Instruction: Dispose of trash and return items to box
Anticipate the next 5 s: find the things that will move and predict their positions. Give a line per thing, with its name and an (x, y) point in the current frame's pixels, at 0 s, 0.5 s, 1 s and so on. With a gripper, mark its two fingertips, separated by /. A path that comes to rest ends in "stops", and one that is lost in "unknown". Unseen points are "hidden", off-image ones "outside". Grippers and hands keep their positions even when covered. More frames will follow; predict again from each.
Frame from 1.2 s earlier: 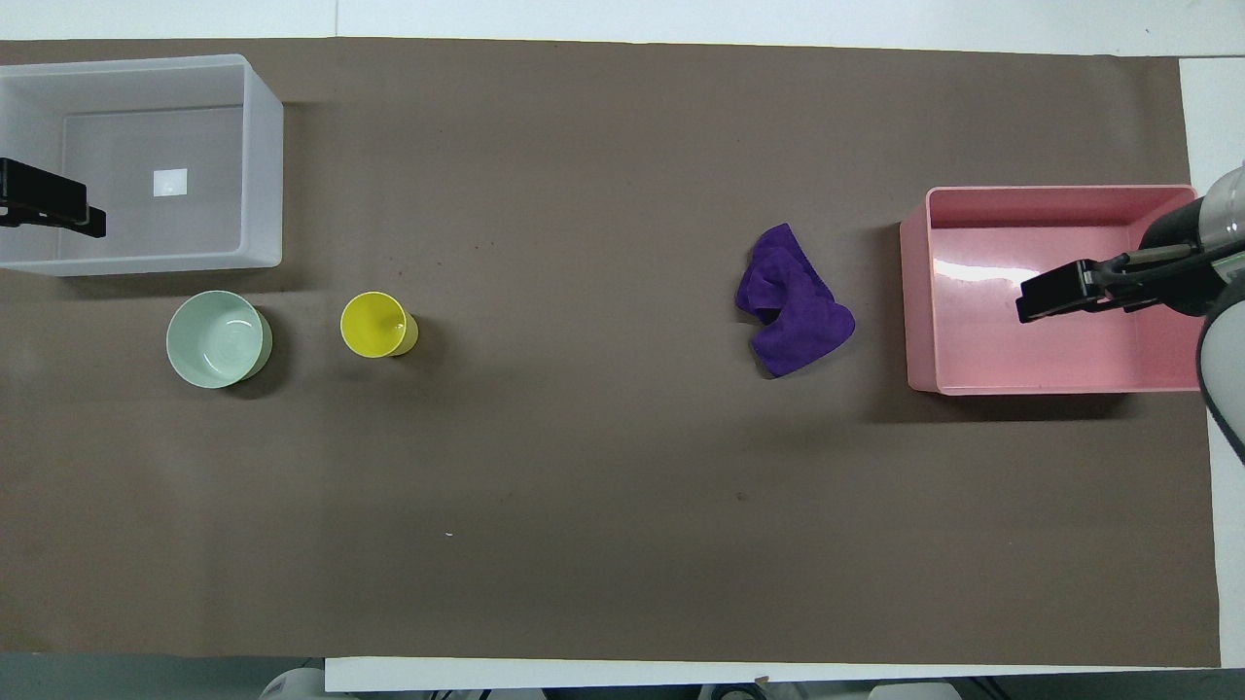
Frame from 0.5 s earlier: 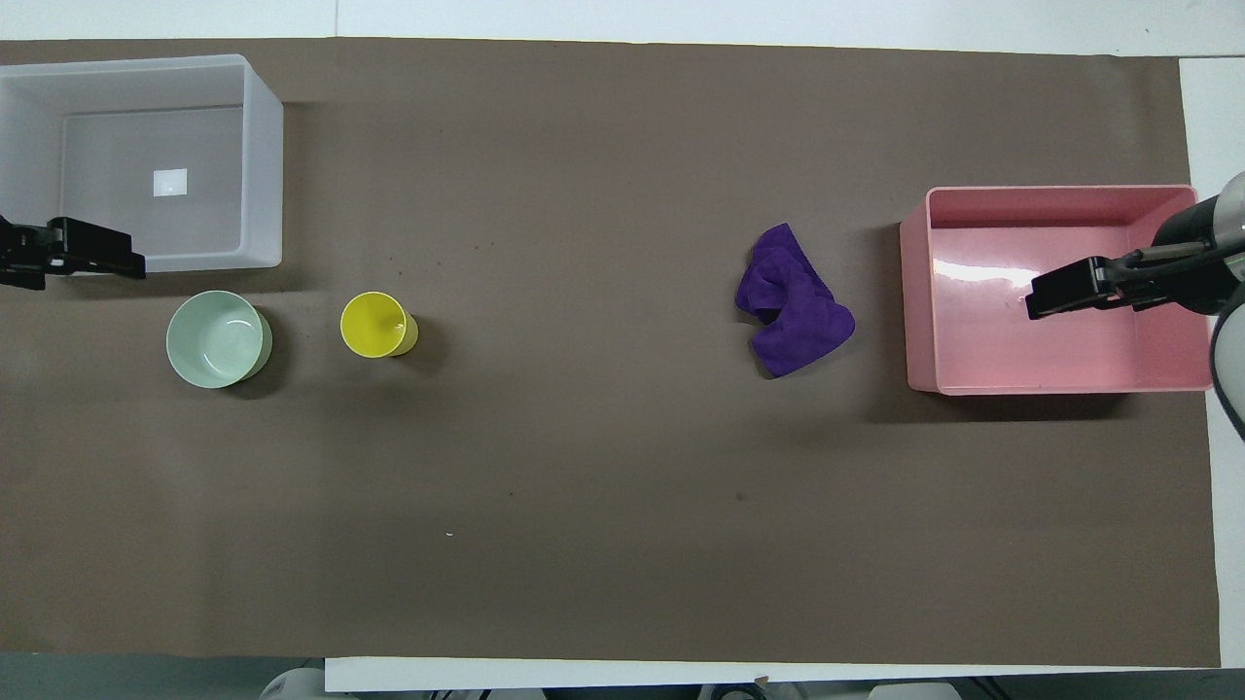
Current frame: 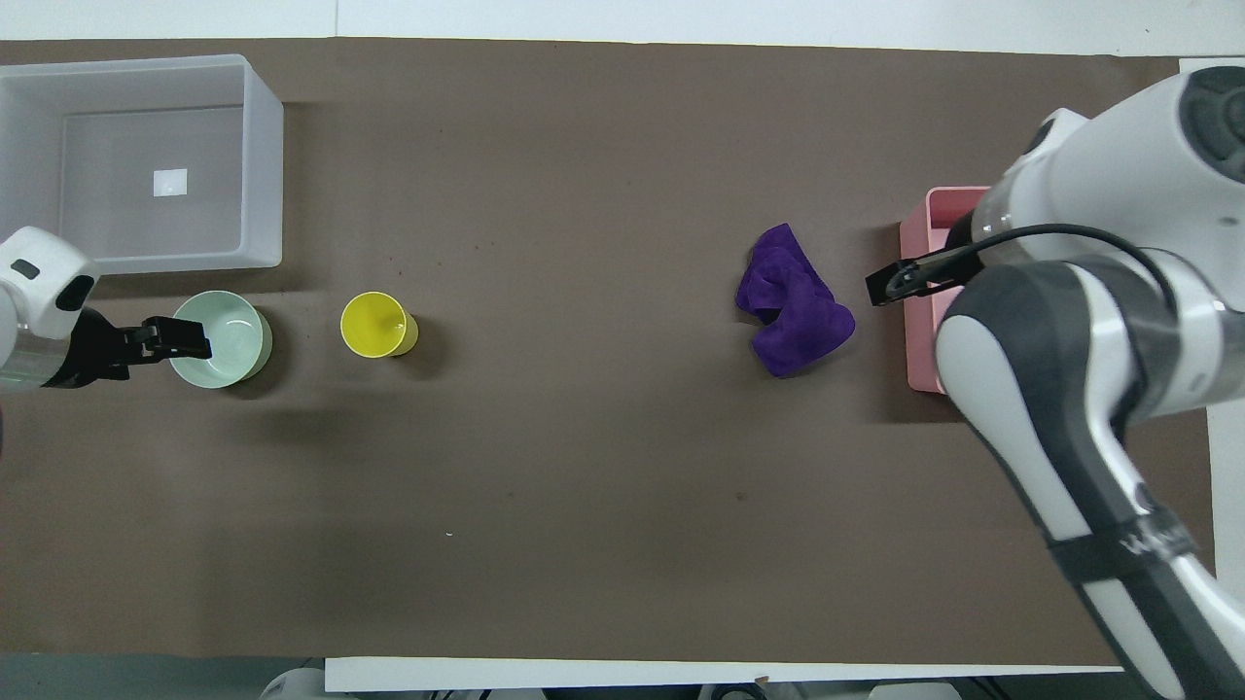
pale green bowl: (218, 338) (218, 338) (222, 338) (209, 327) (163, 250) (156, 176) (182, 167) (189, 177) stops
yellow cup: (377, 325) (377, 325) (377, 325) (377, 325) (377, 325) (377, 325) (377, 325) (377, 325) (377, 325) (378, 325) (363, 300)
purple cloth: (794, 303) (794, 303) (796, 301) (815, 290) (920, 265) (1039, 270) (1049, 296) (993, 300) (982, 303) stops
robot's left gripper: (199, 347)/(122, 367) (192, 344)/(123, 372) (205, 344)/(164, 361) (175, 347)/(173, 347) (69, 267)/(67, 268) (97, 174)/(96, 175) (143, 188)/(133, 193) (126, 132)/(59, 166) (320, 252)/(243, 277) (370, 327)/(310, 345) (345, 331)/(343, 332)
robot's right gripper: (963, 275)/(882, 295) (851, 272)/(784, 296) (816, 284)/(775, 300) (808, 283)/(805, 285) (879, 256)/(875, 257) (1105, 255)/(1100, 257) (1042, 285)/(1038, 287) (1044, 272)/(999, 286) (1147, 296)/(1056, 315) (1190, 323)/(1091, 342) (1183, 323)/(1083, 342)

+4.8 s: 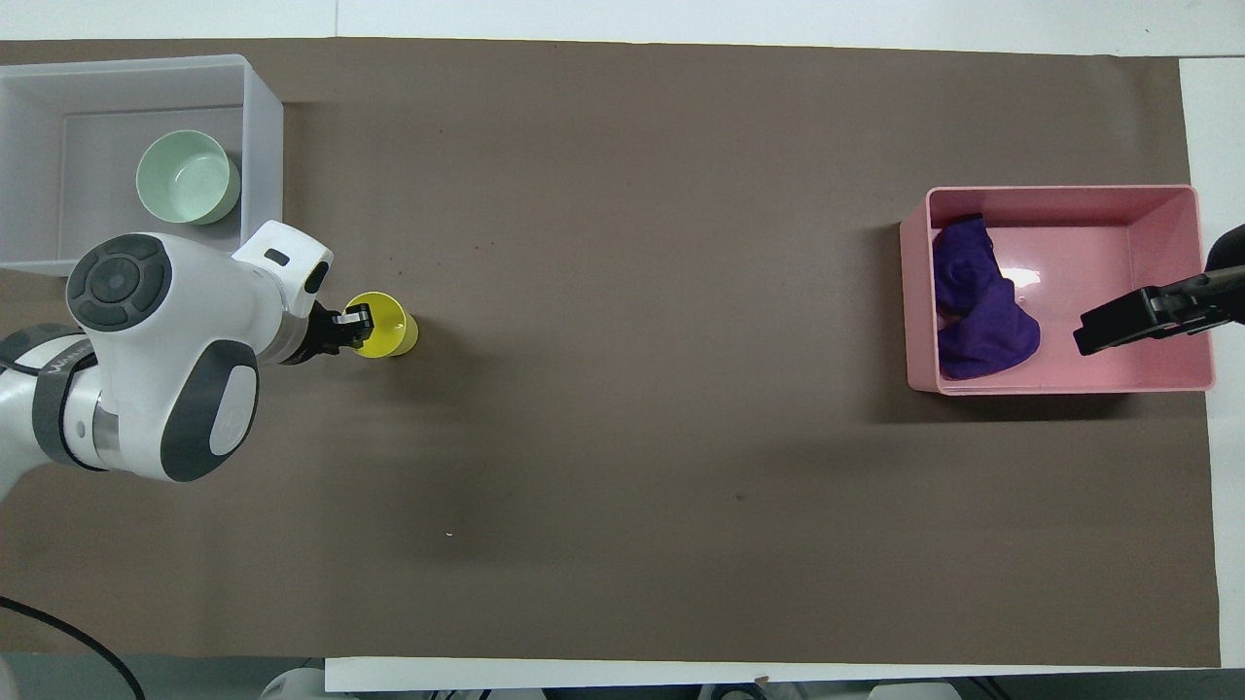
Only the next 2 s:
yellow cup: (379, 325) (339, 262) (177, 180) (167, 171) (167, 174)
robot's left gripper: (357, 337)/(333, 344) (315, 282)/(313, 282) (121, 189)/(120, 190) (126, 186)/(124, 187) (140, 139)/(91, 179)

